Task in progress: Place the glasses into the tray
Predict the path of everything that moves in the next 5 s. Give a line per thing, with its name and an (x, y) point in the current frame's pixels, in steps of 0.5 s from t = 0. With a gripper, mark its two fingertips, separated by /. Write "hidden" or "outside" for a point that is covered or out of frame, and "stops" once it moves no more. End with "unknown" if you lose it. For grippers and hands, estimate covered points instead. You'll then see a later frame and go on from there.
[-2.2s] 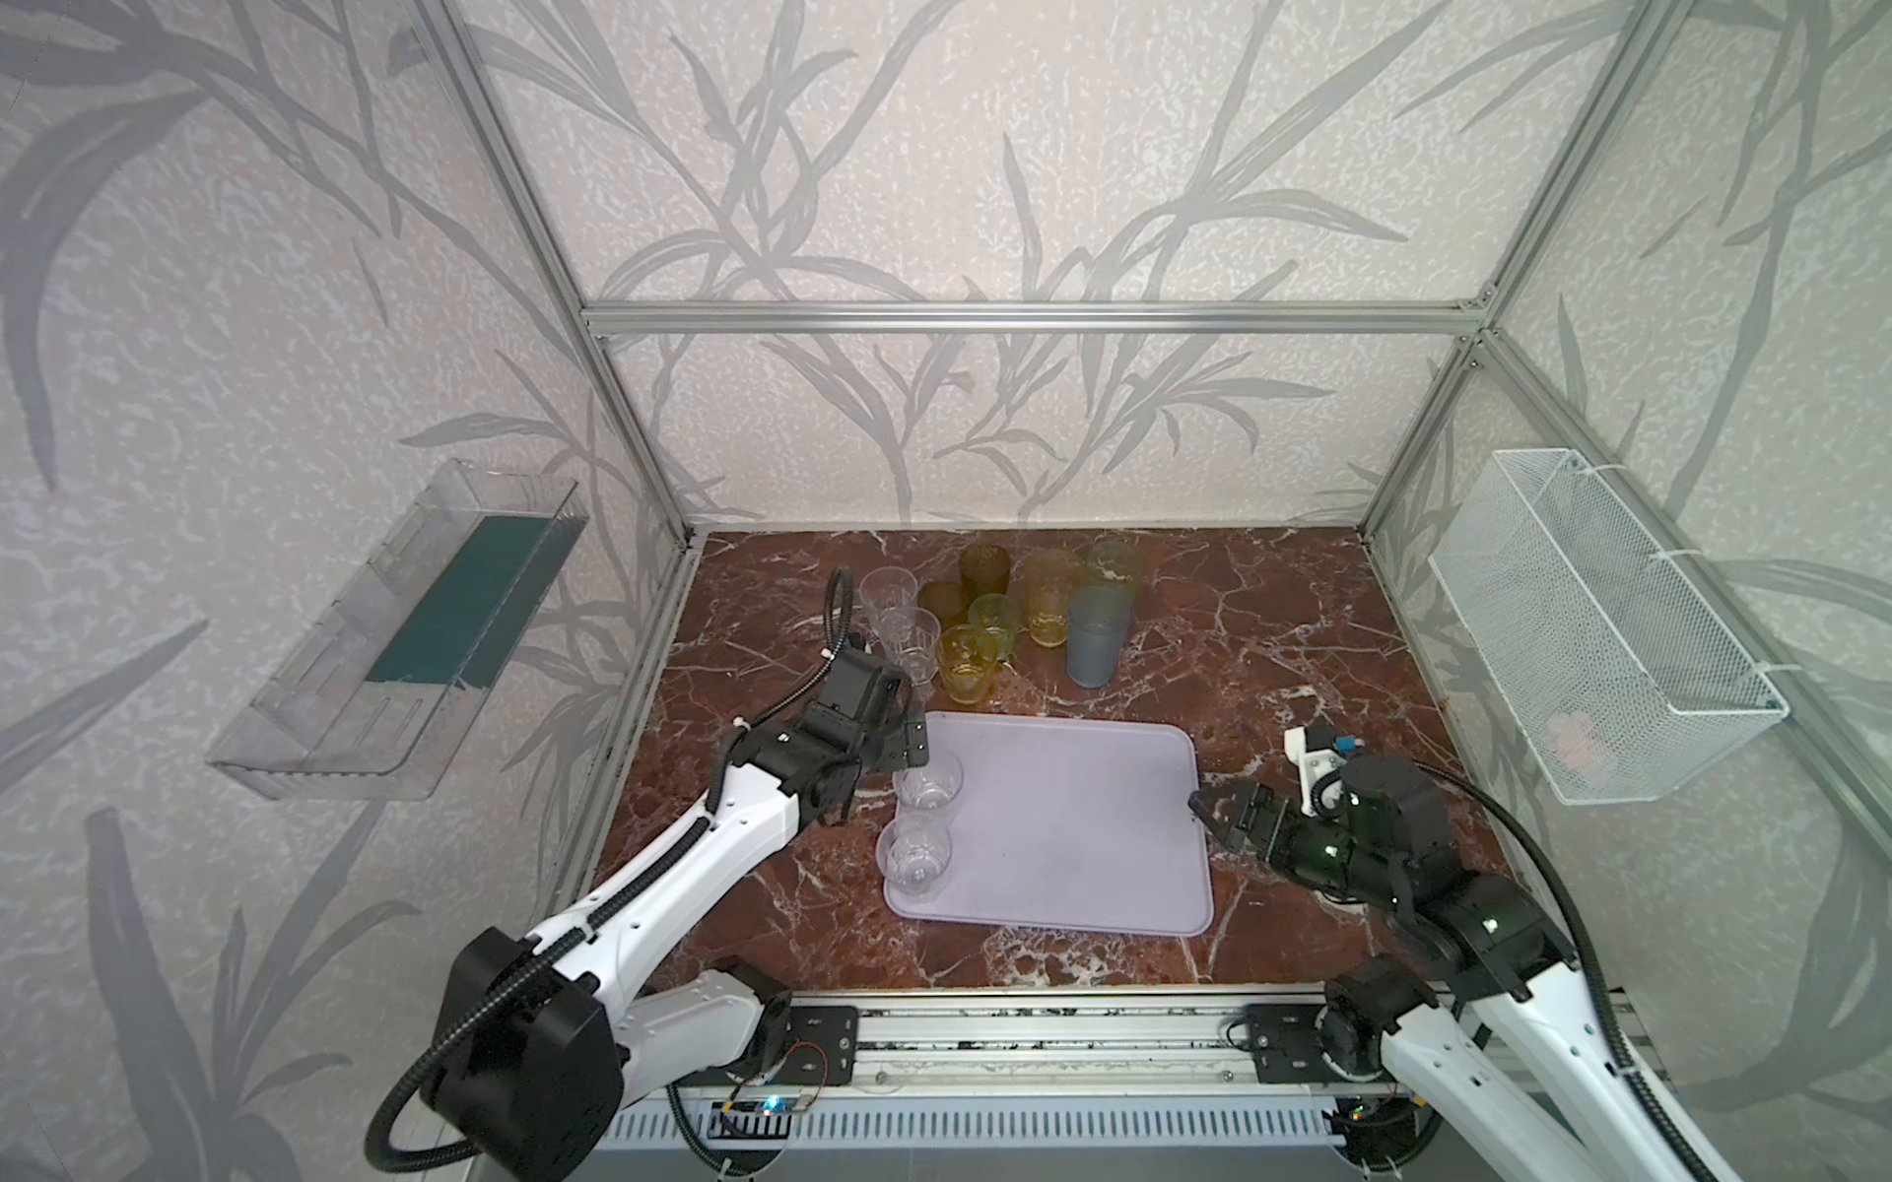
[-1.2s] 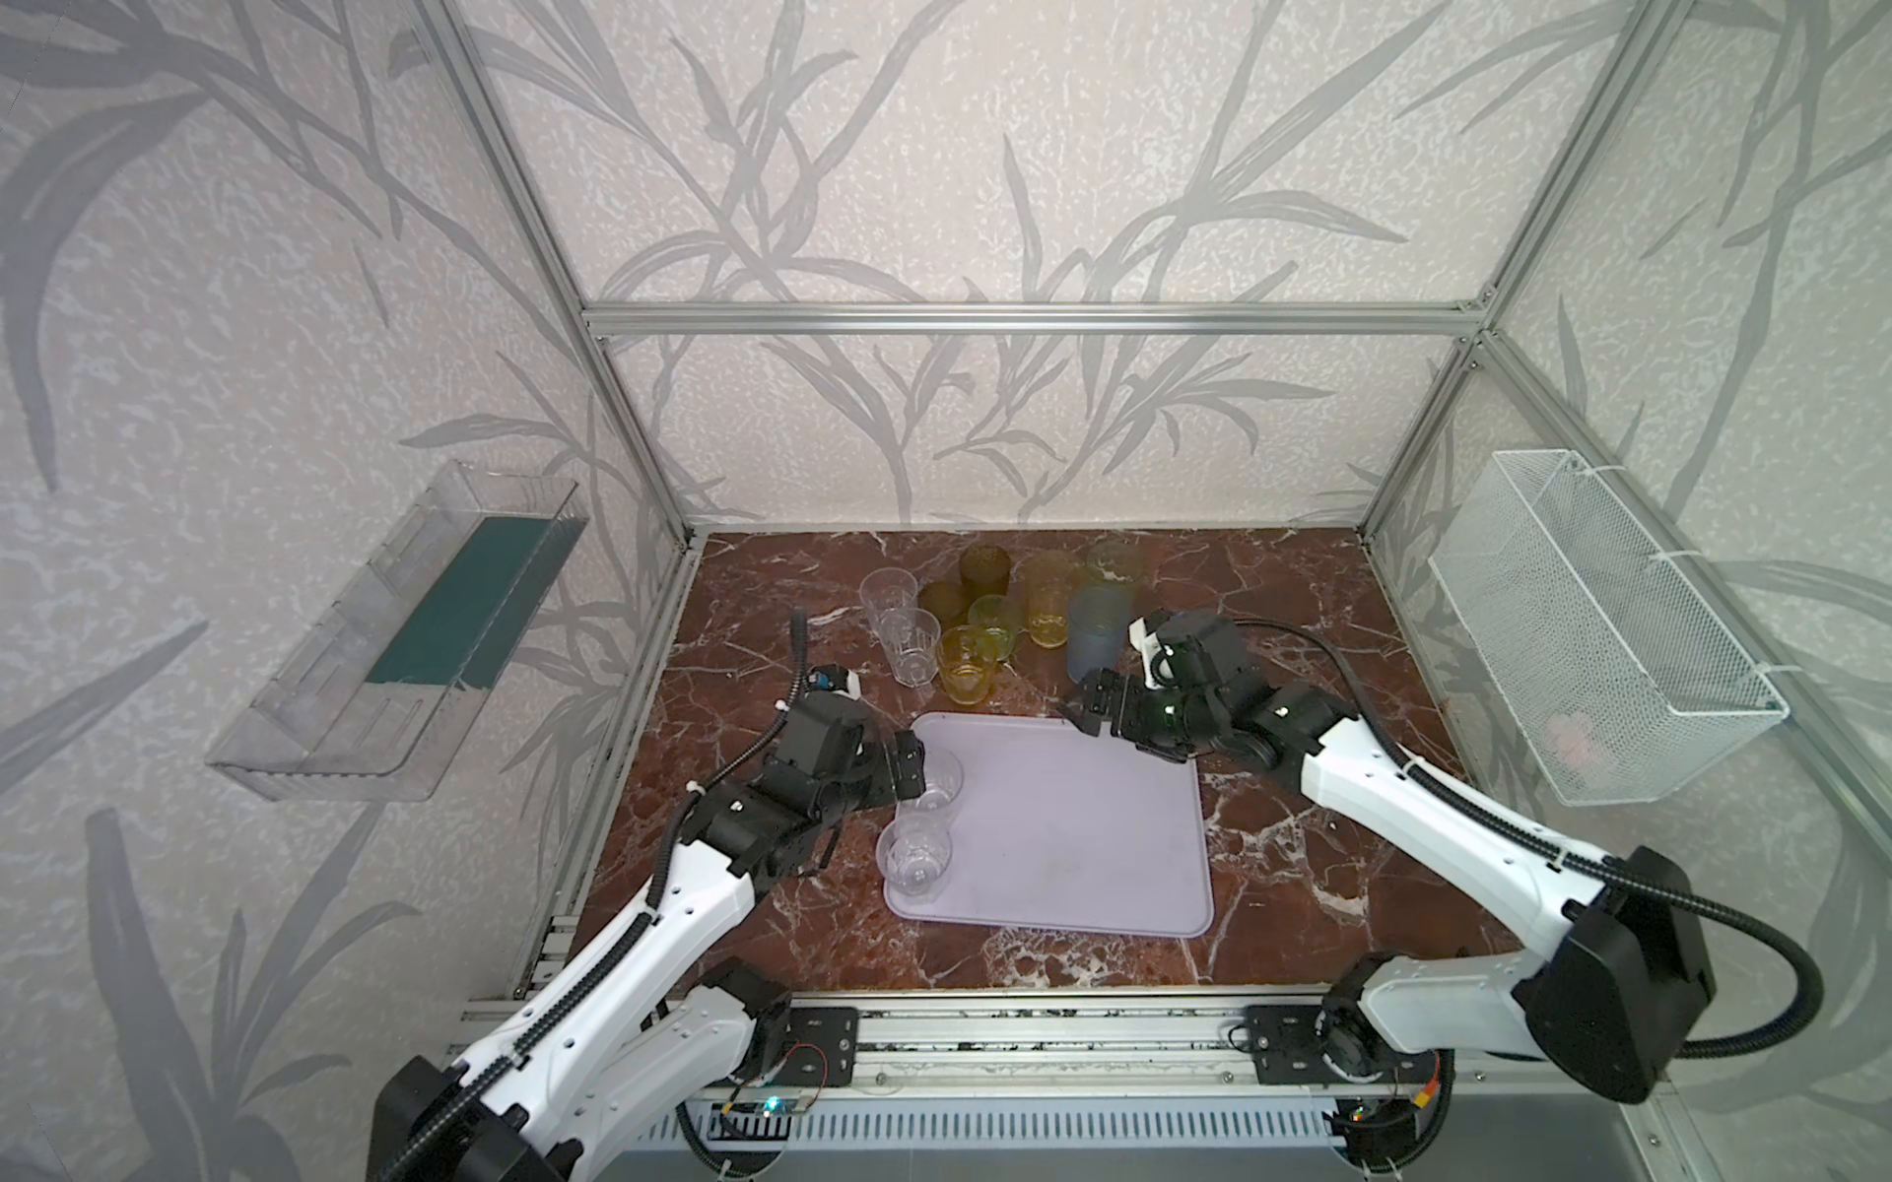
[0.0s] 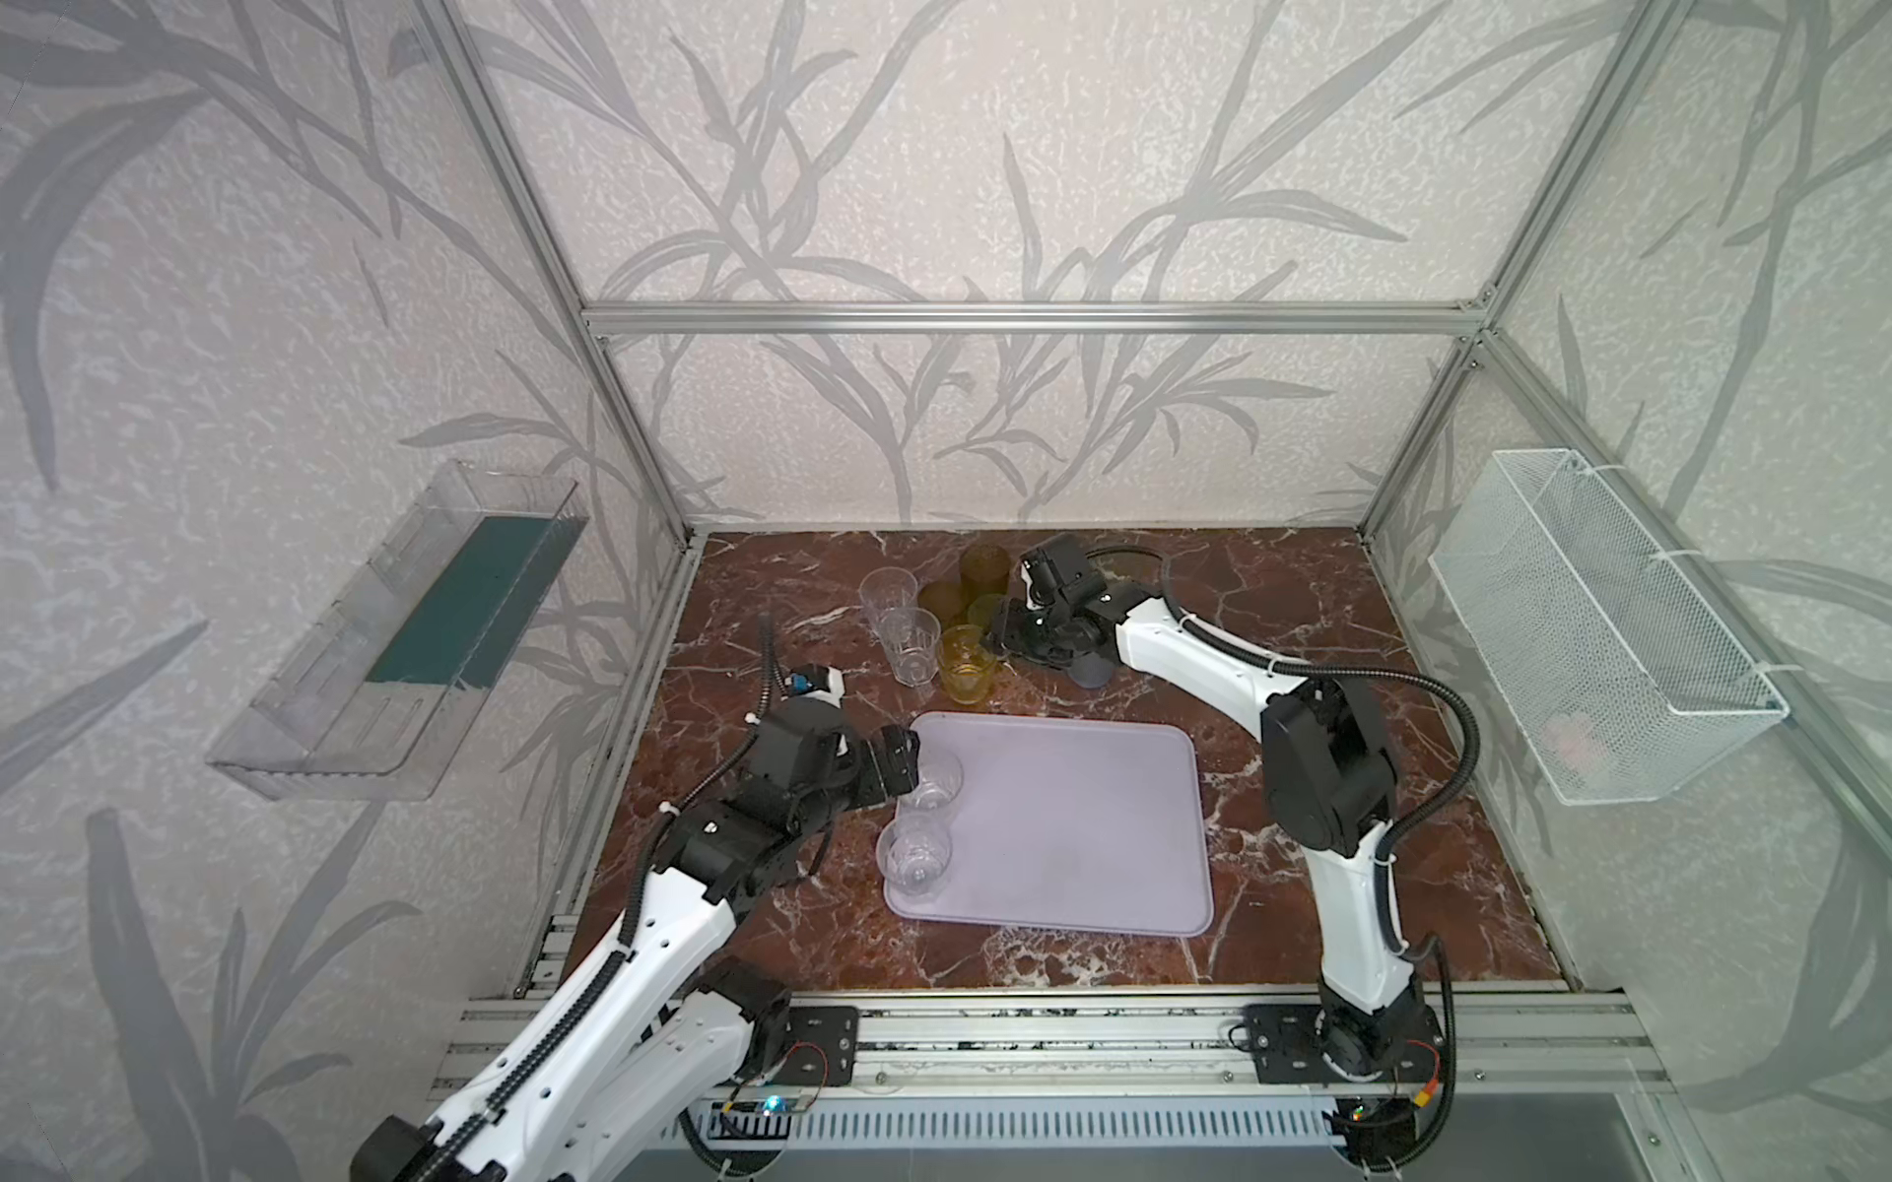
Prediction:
short yellow glass: (967, 662) (967, 662) (961, 662) (963, 667) (991, 696) (1035, 738) (1086, 777) (1096, 806) (1077, 839) (1054, 852) (1032, 864)
robot's right gripper: (978, 636)/(1014, 647) (982, 645)/(1008, 652) (980, 654)/(1000, 658) (993, 665)/(997, 666) (1018, 681)/(1023, 682) (1077, 740)/(1081, 740) (1120, 777)/(1125, 777) (1136, 801)/(1140, 801) (1109, 838)/(1114, 837) (1087, 851)/(1092, 850) (1060, 858)/(1065, 857)

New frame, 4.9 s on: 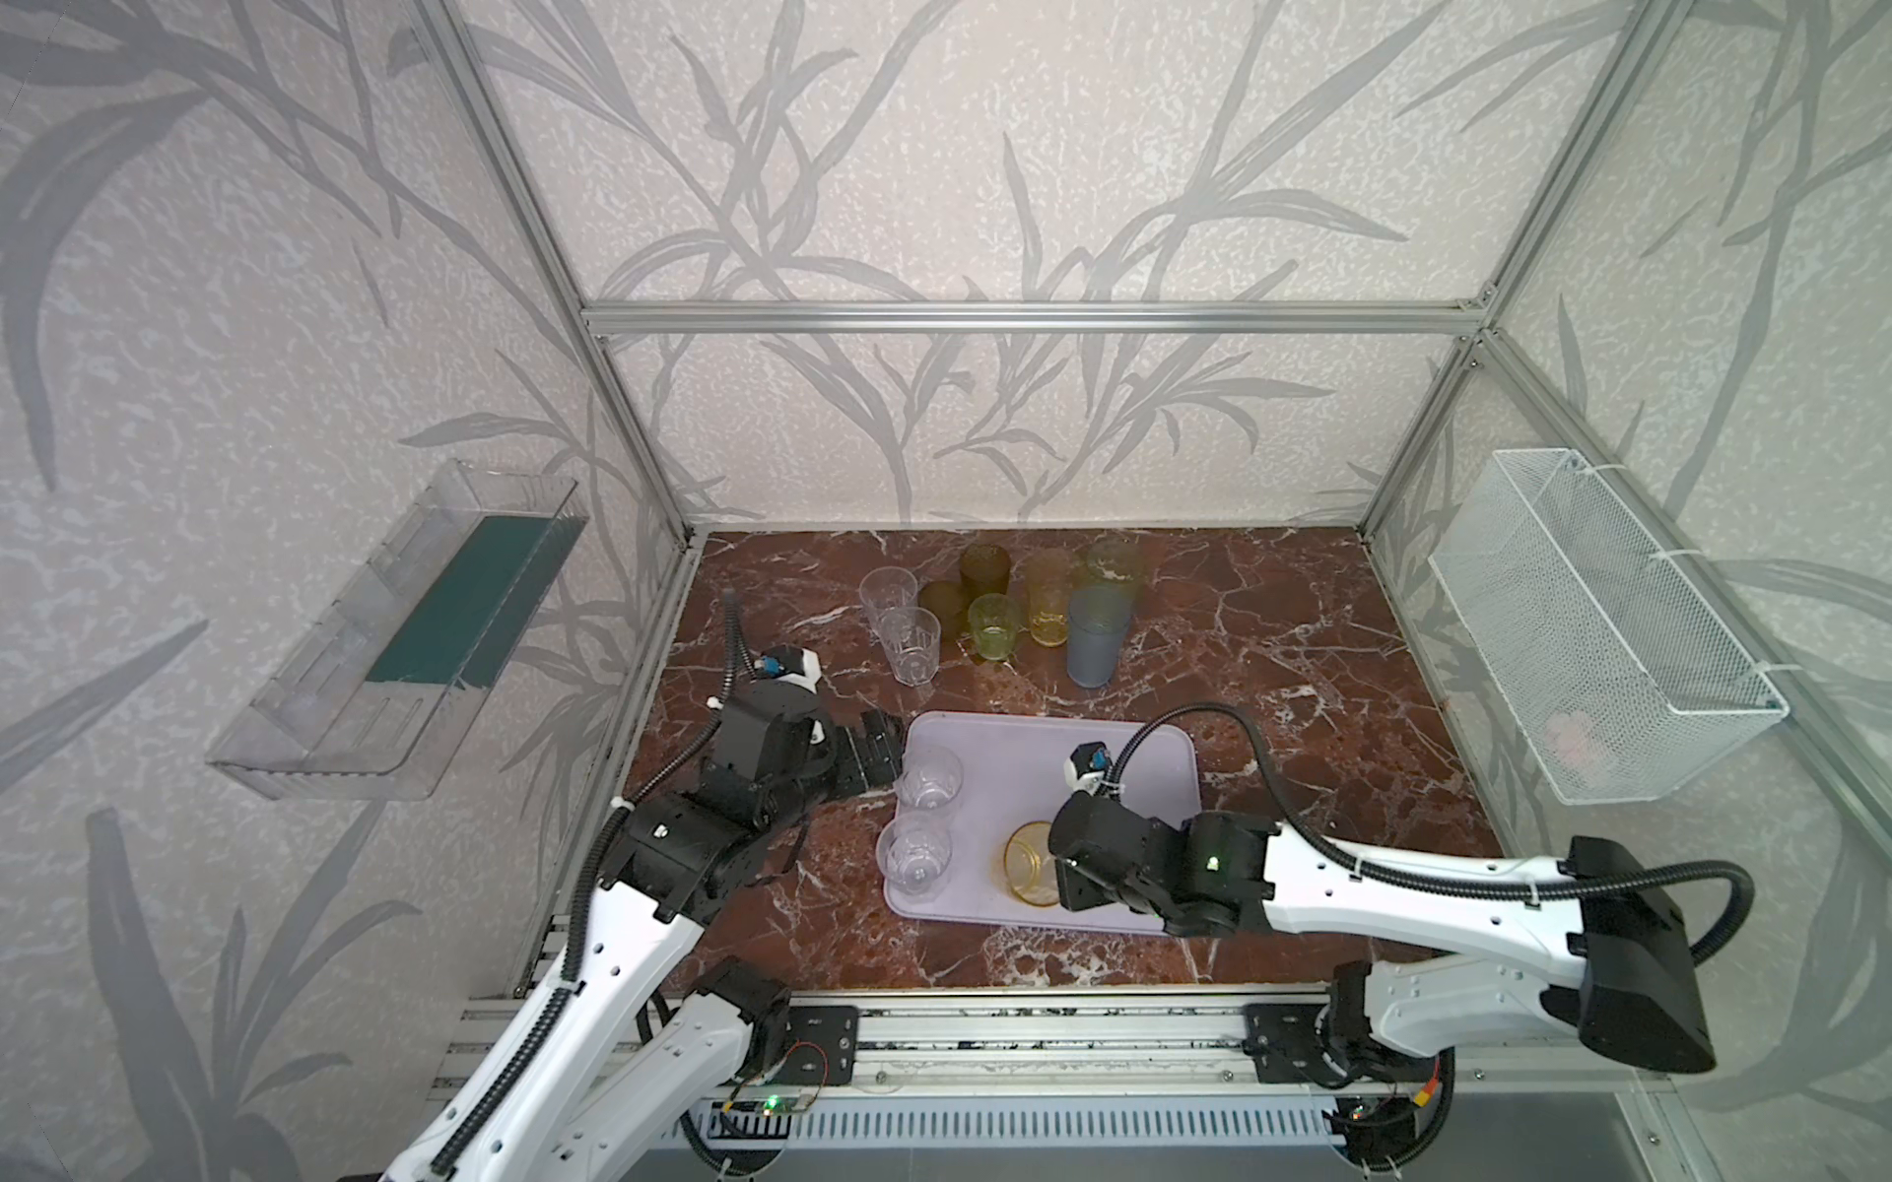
short yellow glass: (1035, 863) (1021, 870) (999, 869) stops
robot's left gripper: (823, 746)/(899, 725) (814, 749)/(890, 728) (812, 754)/(889, 734) (809, 756)/(887, 739) (817, 761)/(895, 745) (832, 733)/(908, 713) (832, 701)/(907, 678) (837, 686)/(910, 663) (845, 676)/(917, 654) (857, 647)/(915, 629) (868, 641)/(897, 632)
robot's right gripper: (1064, 854)/(1069, 853) (1050, 863)/(1055, 861) (1028, 858)/(1034, 857) (997, 856)/(1041, 847) (1009, 836)/(1093, 819) (1075, 820)/(1149, 797) (1095, 821)/(1164, 803) (1114, 813)/(1180, 794) stops

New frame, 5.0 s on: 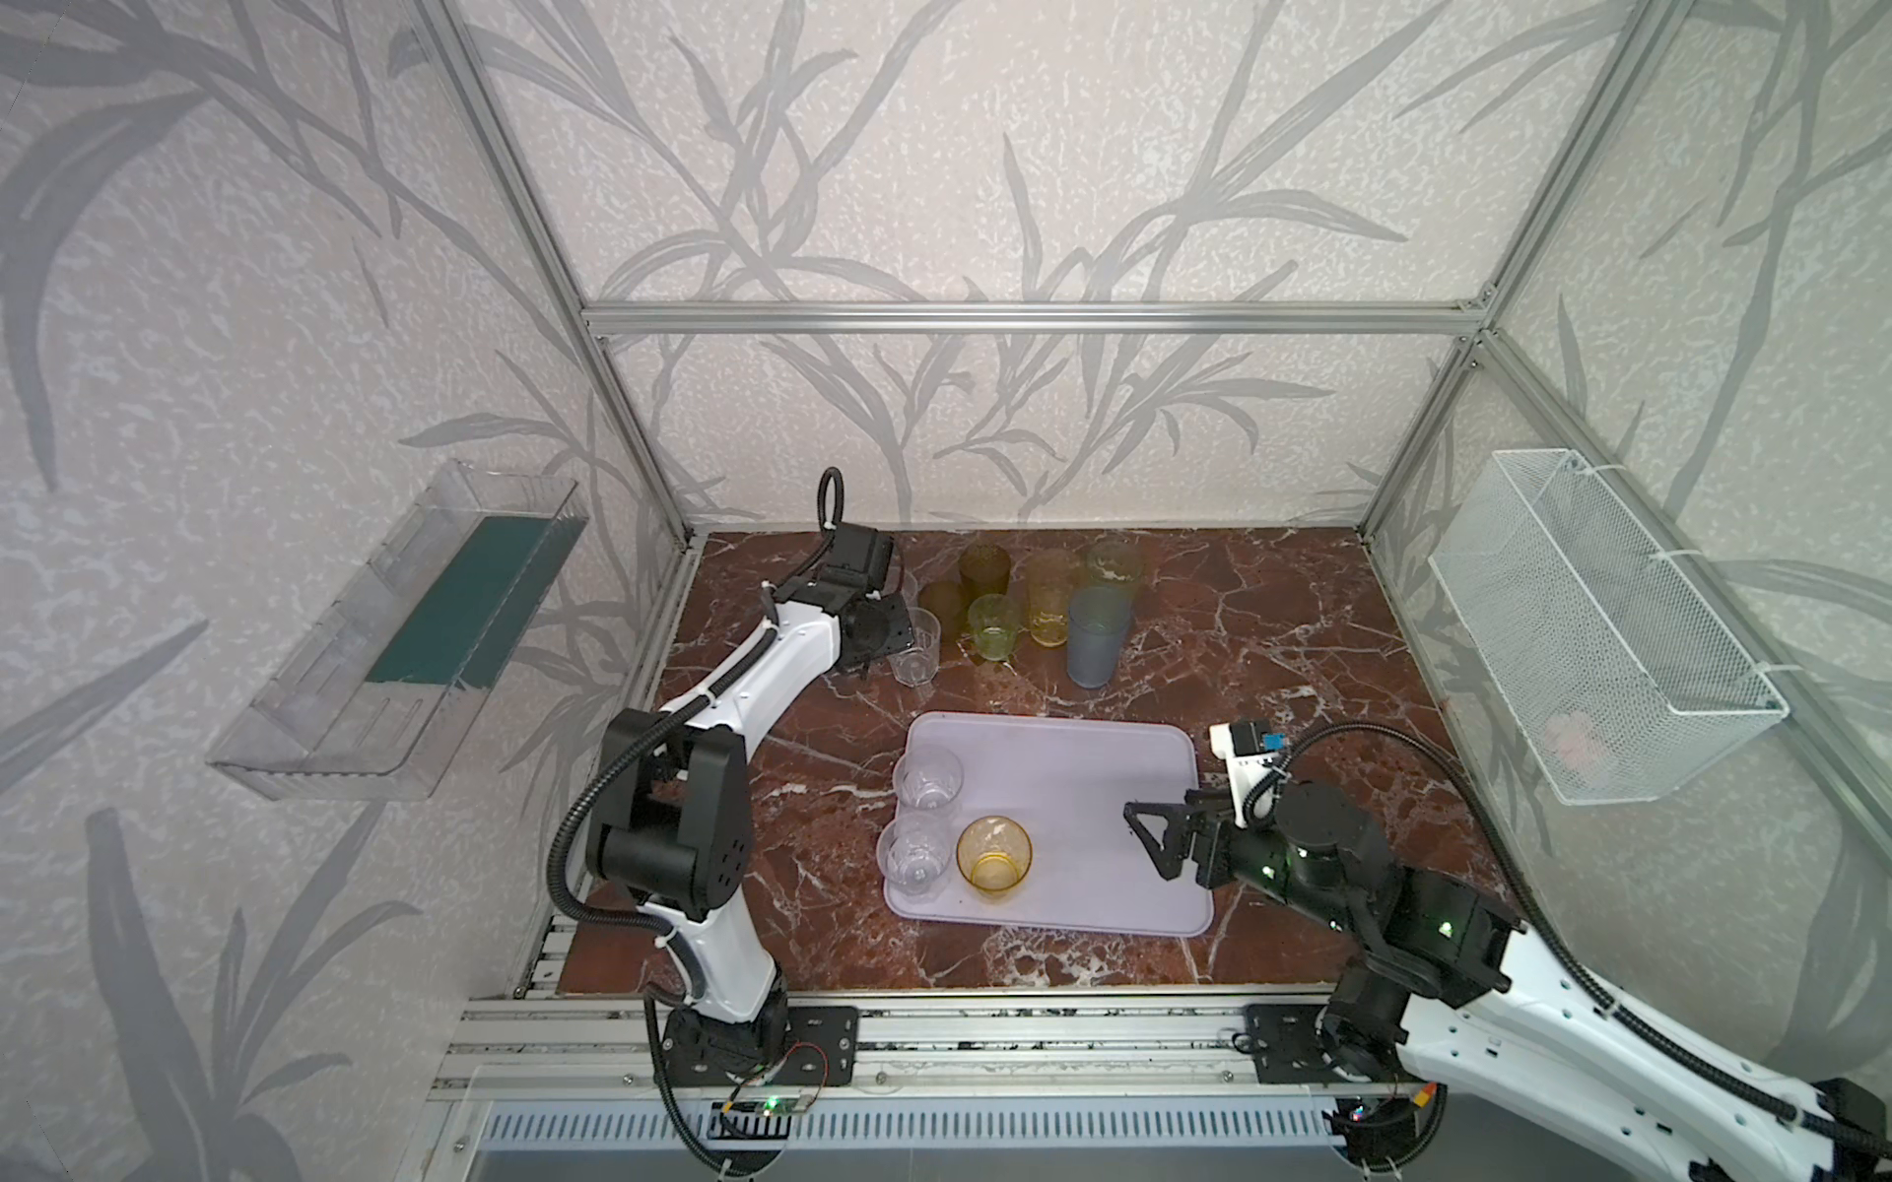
clear faceted glass: (913, 647) (913, 647) (913, 652) (911, 659) (903, 662) (900, 678) (906, 711) (914, 738) (942, 738) (961, 736) (973, 742)
robot's left gripper: (868, 641)/(897, 632) (879, 628)/(899, 623) (882, 641)/(890, 639) (885, 641)/(887, 640) (870, 649)/(872, 648) (863, 670)/(866, 669) (868, 717)/(870, 716) (879, 736)/(881, 736) (905, 730)/(908, 730) (938, 731)/(940, 731) (942, 735)/(945, 736)

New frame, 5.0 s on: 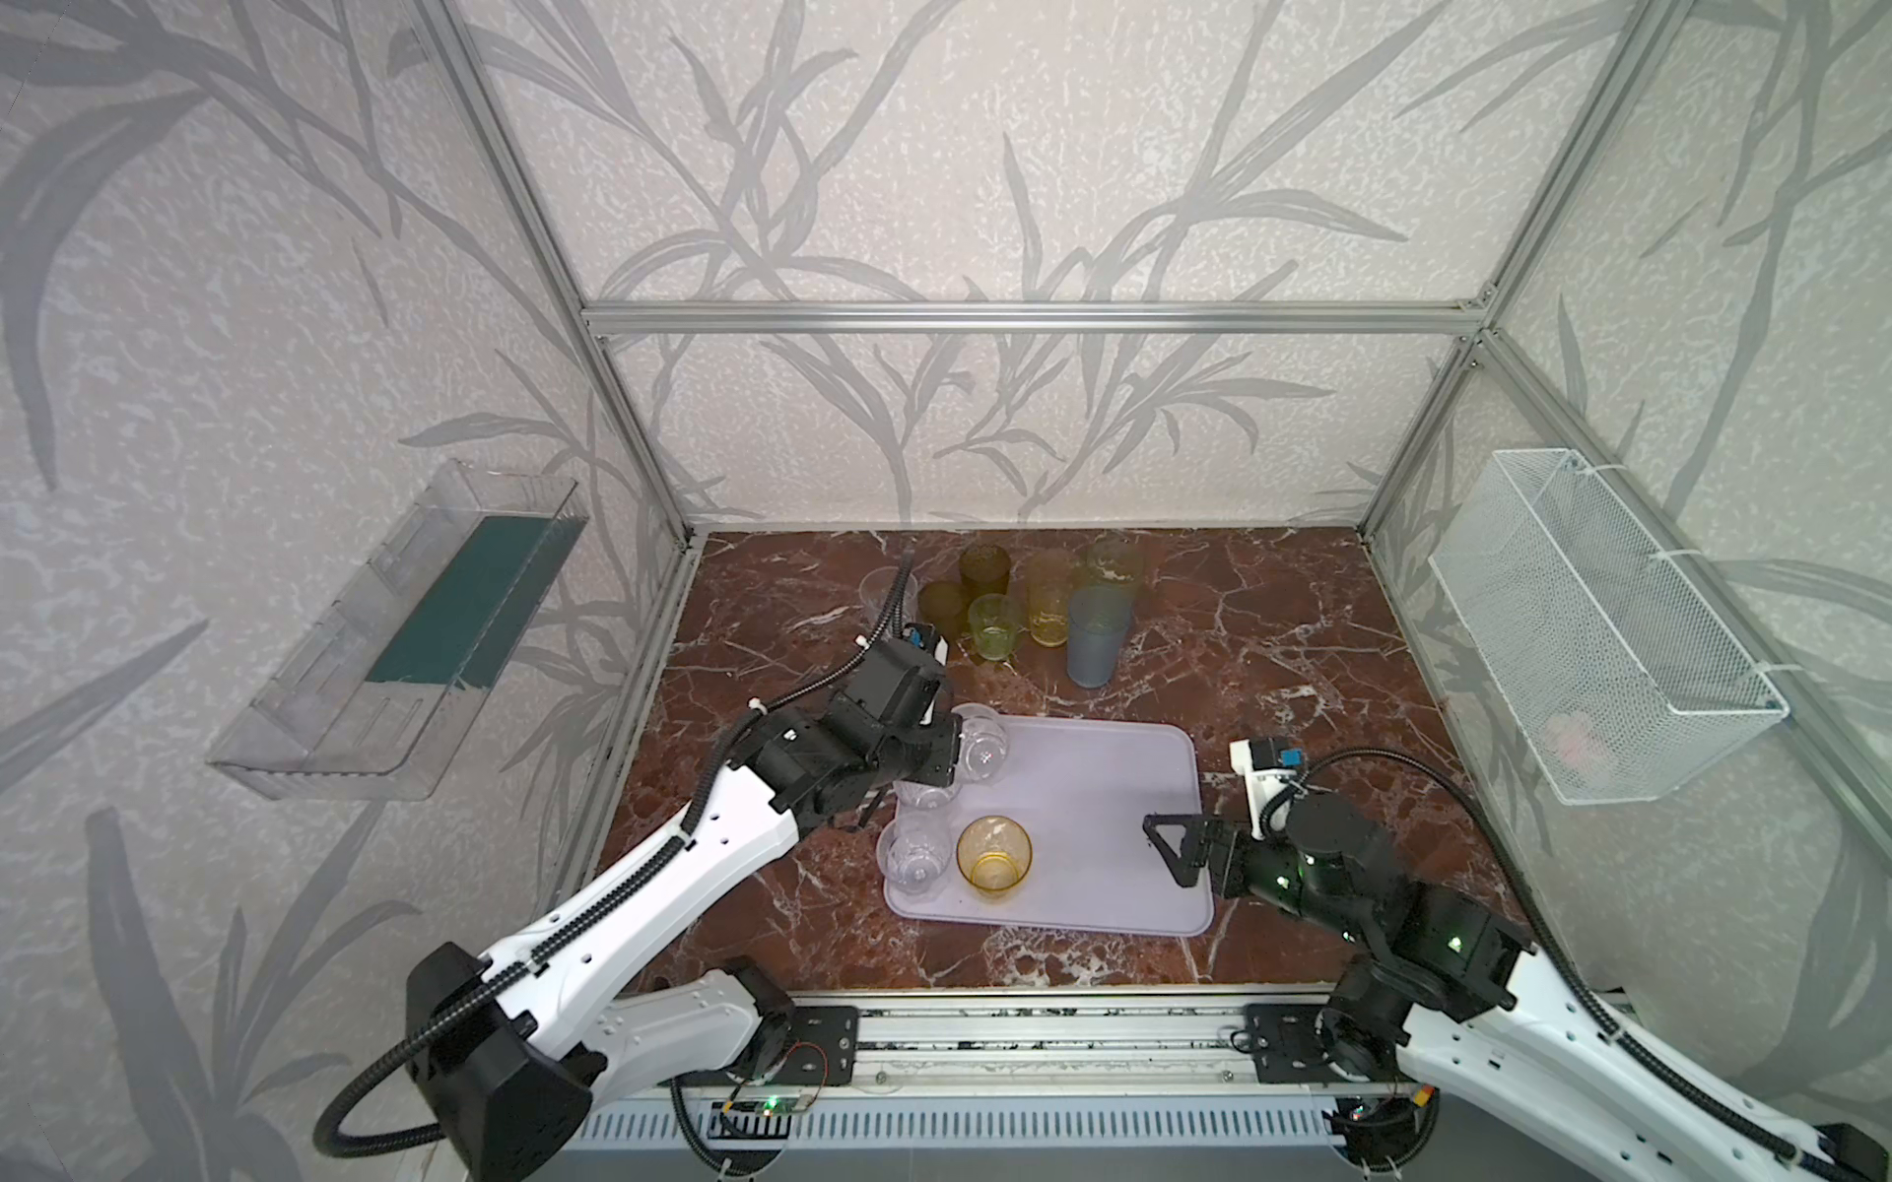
clear faceted glass: (973, 742) (984, 758) (992, 769) (999, 774) stops
robot's left gripper: (942, 735)/(945, 736) (952, 746)/(954, 746) (961, 758)/(963, 759) (967, 766)/(970, 766) (971, 775)/(973, 776) (969, 771)/(981, 774) (956, 729)/(1032, 750) (874, 686)/(955, 689) (807, 705)/(892, 702) (784, 738)/(867, 728) (797, 742)/(877, 733)
robot's right gripper: (1146, 821)/(1204, 821) (1147, 824)/(1205, 826) (1150, 824)/(1207, 828) (1150, 824)/(1206, 829) (1150, 824)/(1206, 830) (1156, 825)/(1212, 836) (1161, 829)/(1215, 844) (1150, 821)/(1204, 837) (1088, 768)/(1153, 777) (987, 680)/(1049, 687) (984, 660)/(1023, 670)

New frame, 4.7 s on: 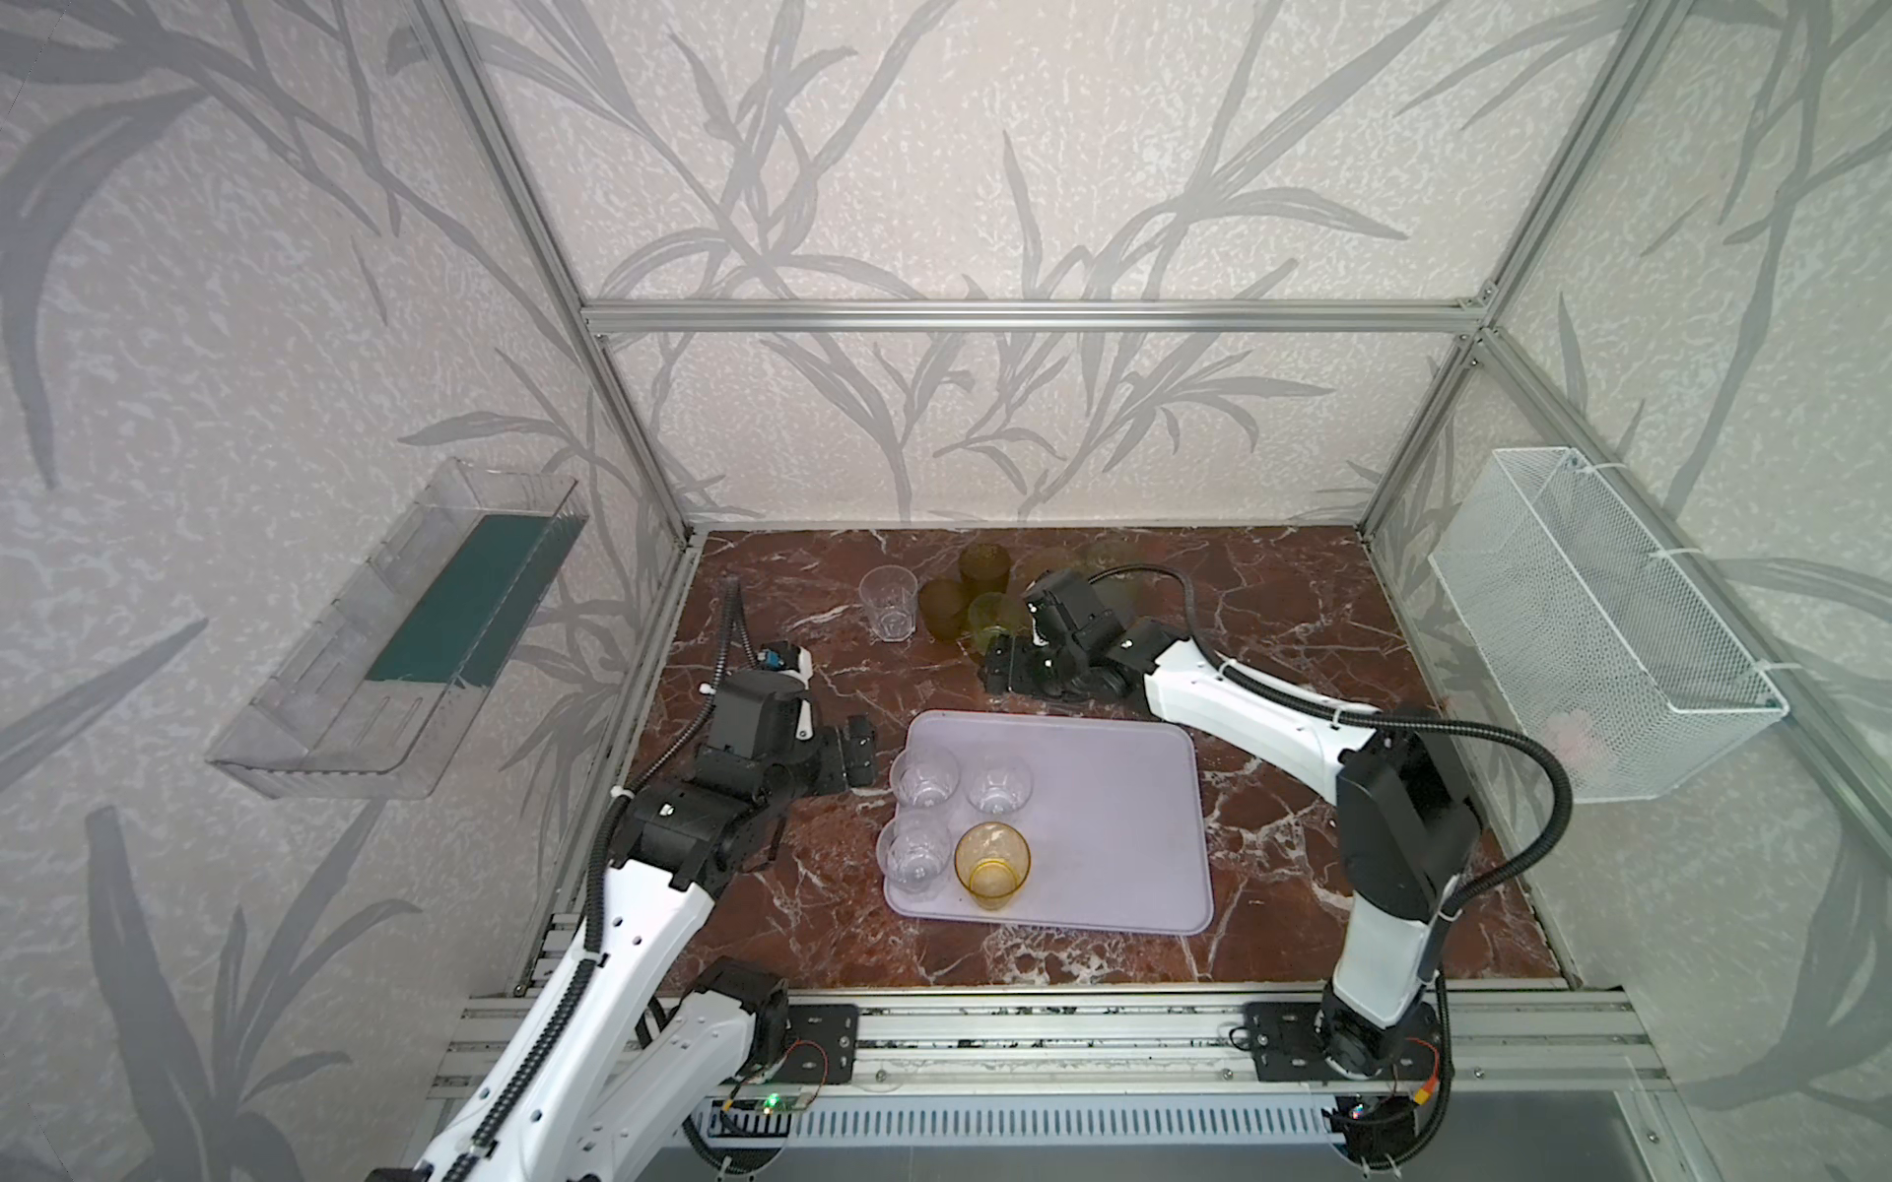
robot's right gripper: (977, 669)/(1033, 678) (990, 652)/(1027, 664) (1000, 632)/(1030, 644) (990, 623)/(1017, 635) (986, 621)/(1012, 632) (990, 616)/(1010, 626) (998, 621)/(1011, 629) (1005, 631)/(1011, 634) (1003, 634)/(1006, 636) stops

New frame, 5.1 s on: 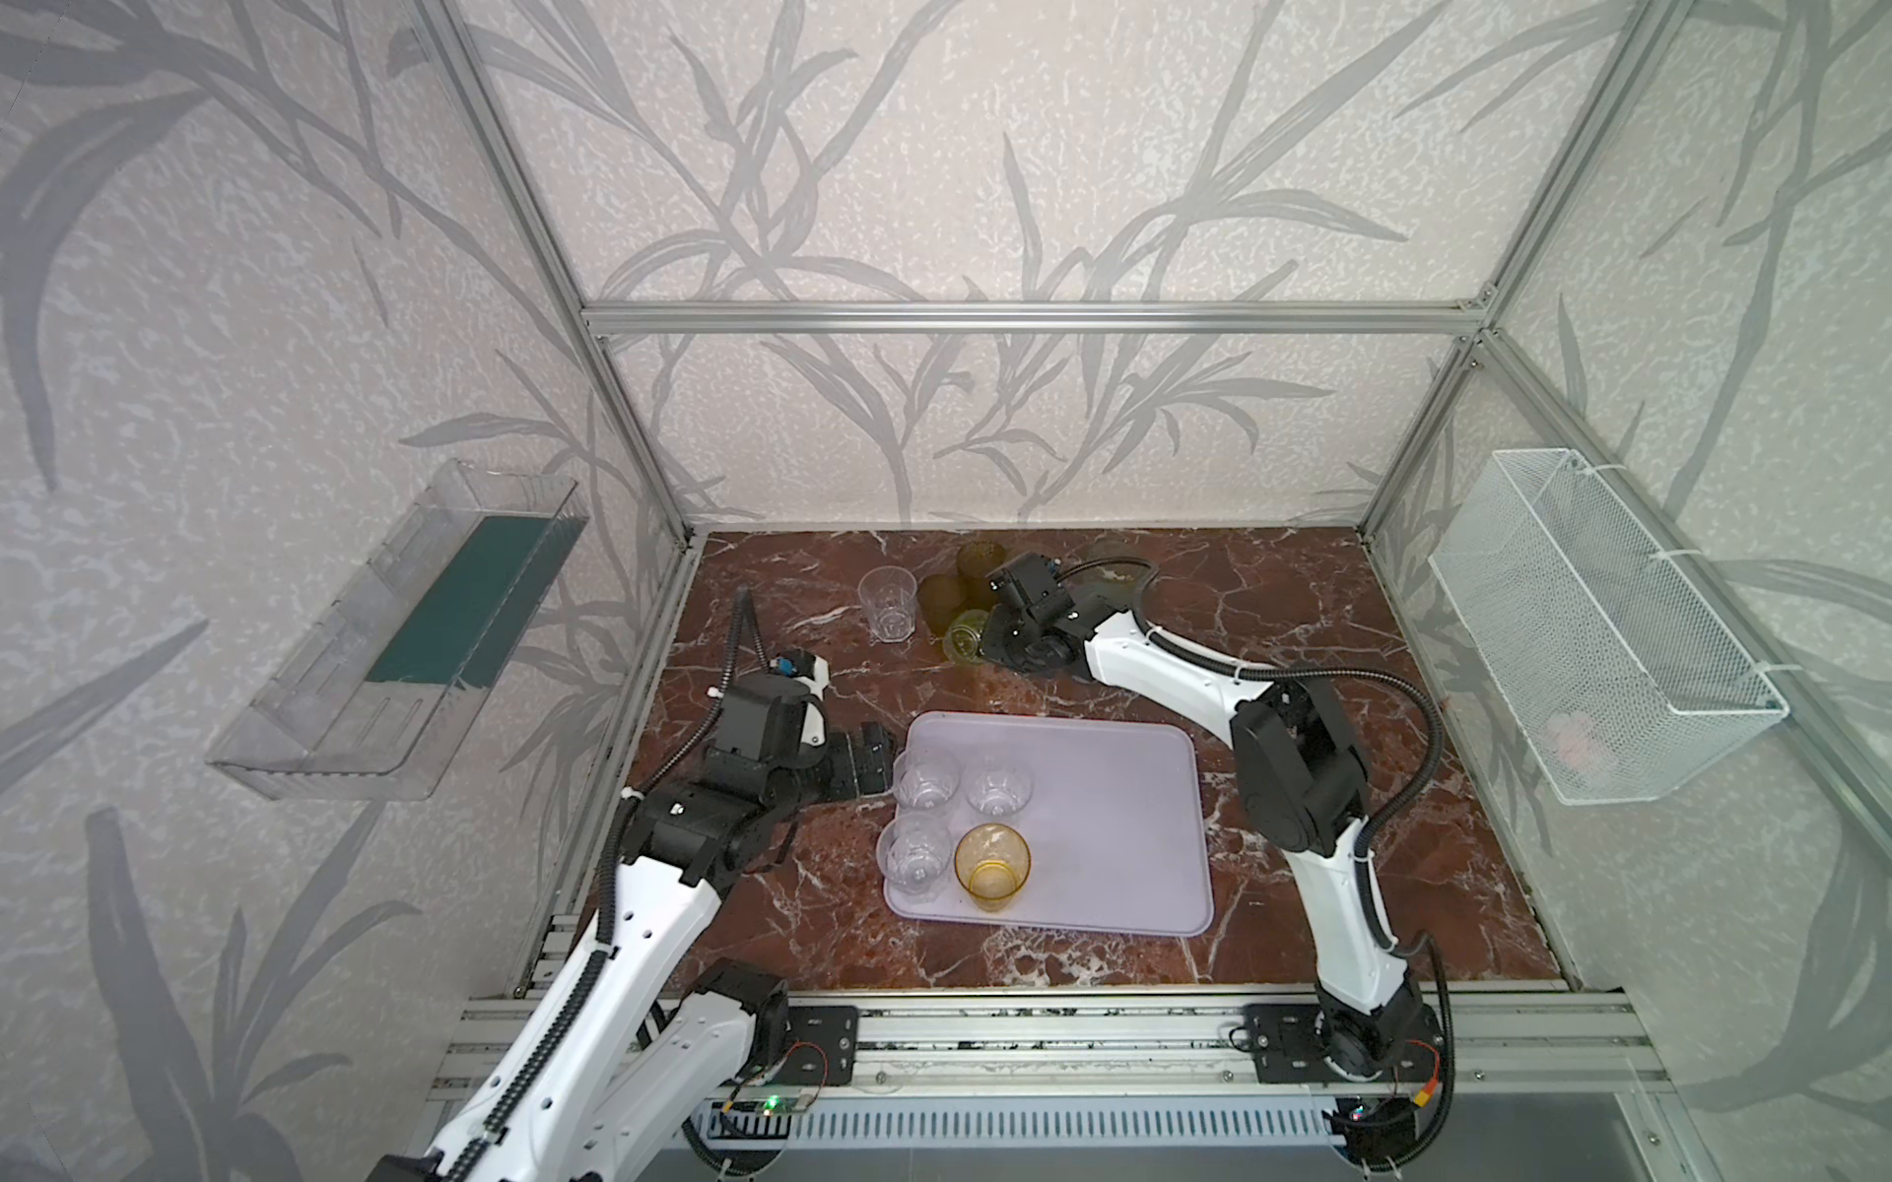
light green glass: (970, 641) (972, 639) (973, 621) (999, 624) (1103, 670) (1192, 737) (1218, 792) (1199, 813) (1170, 831) (1140, 851) (1113, 871)
robot's left gripper: (819, 752)/(895, 742) (819, 752)/(895, 742) (817, 751)/(893, 741) (806, 754)/(885, 745) (797, 735)/(875, 721) (848, 739)/(926, 732) (897, 719)/(977, 724) (886, 711)/(967, 715) (887, 712)/(968, 716) (882, 710)/(963, 712) (866, 714)/(948, 712)
robot's right gripper: (993, 643)/(997, 644) (997, 645)/(1001, 647) (998, 621)/(1002, 622) (1032, 624)/(1036, 624) (1132, 659)/(1136, 659) (1254, 748)/(1258, 748) (1256, 792)/(1260, 792) (1229, 808)/(1233, 808) (1203, 832)/(1207, 832) (1158, 850)/(1162, 850) (1133, 865)/(1137, 865)

